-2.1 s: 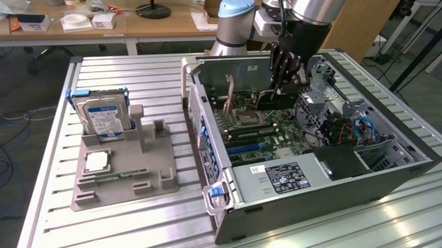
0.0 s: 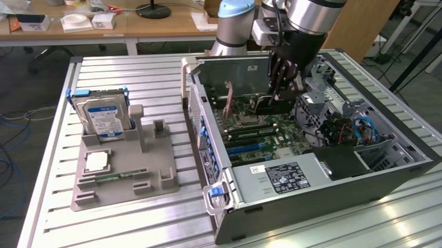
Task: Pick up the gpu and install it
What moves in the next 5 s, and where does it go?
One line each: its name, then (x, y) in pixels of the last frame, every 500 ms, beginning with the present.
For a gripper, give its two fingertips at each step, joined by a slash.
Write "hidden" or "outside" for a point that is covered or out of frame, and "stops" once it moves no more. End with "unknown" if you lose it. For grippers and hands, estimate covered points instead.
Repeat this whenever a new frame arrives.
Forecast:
graphics card with black heatsink: (260, 105) (259, 106) (259, 108) (258, 110) (258, 111) (258, 112) (258, 112) stops
gripper: (270, 100)/(272, 105) (270, 101)/(272, 106) (269, 103)/(271, 108) (268, 105)/(271, 110) (268, 106)/(270, 111) stops

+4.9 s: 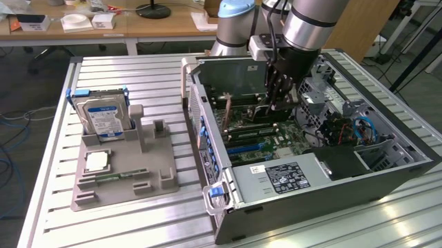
graphics card with black heatsink: (257, 115) (257, 116) (257, 118) (257, 119) (257, 120) (256, 120) (256, 121) (256, 121) (256, 121) stops
gripper: (267, 109)/(269, 114) (268, 111)/(270, 116) (268, 112)/(270, 117) (267, 113)/(269, 118) (267, 113)/(269, 118) (266, 114)/(269, 119) (266, 114)/(268, 119) (266, 114)/(268, 119) (266, 115)/(268, 120) stops

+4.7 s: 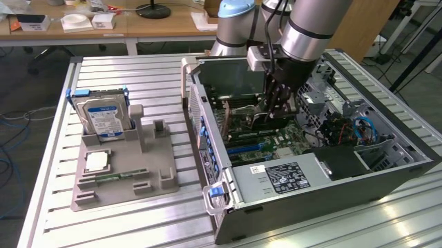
graphics card with black heatsink: (256, 123) (255, 125) (255, 127) (254, 129) (253, 131) (252, 133) (250, 135) (249, 137) stops
gripper: (266, 116)/(268, 122) (266, 119)/(268, 124) (265, 121)/(267, 126) (264, 123)/(267, 129) (263, 125)/(266, 131) (262, 127)/(264, 133) (261, 129)/(263, 135) (260, 131)/(262, 136) (259, 132)/(261, 137) stops

